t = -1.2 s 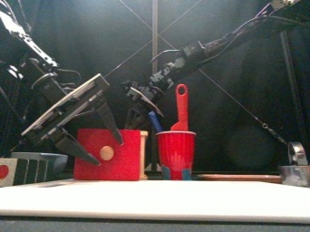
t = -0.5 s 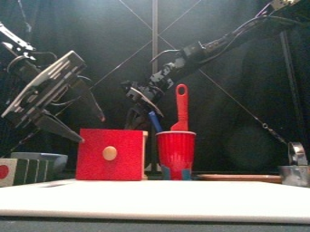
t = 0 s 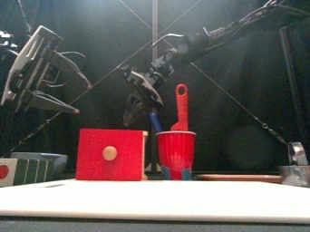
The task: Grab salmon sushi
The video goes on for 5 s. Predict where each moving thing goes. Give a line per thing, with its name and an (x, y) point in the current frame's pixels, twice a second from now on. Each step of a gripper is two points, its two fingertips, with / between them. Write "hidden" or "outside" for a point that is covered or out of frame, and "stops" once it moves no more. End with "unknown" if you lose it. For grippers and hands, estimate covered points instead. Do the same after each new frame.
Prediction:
left gripper: (91, 87)/(78, 112) (81, 96)/(69, 119) (71, 105)/(60, 126) (61, 114)/(51, 134) (62, 116)/(52, 135) (59, 116)/(50, 135) (43, 109)/(35, 130) (21, 91)/(10, 116) (23, 77)/(5, 104) (21, 85)/(5, 105) (4, 103)/(0, 109)
right gripper: (124, 124)/(127, 125) (97, 104)/(101, 106) (70, 84)/(74, 86) (43, 64)/(47, 67) (15, 76)/(17, 78) (0, 68)/(0, 71) (11, 47)/(13, 50) (53, 38)/(58, 41) (106, 70)/(111, 72) (131, 87)/(135, 89) (142, 95)/(147, 97)

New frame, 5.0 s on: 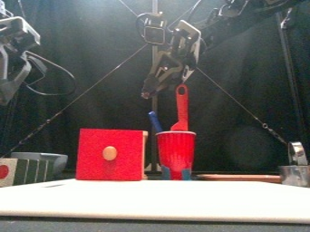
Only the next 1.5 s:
right gripper: (143, 95)/(147, 97) (145, 98)/(149, 100) (146, 101)/(151, 103) (148, 103)/(153, 105)

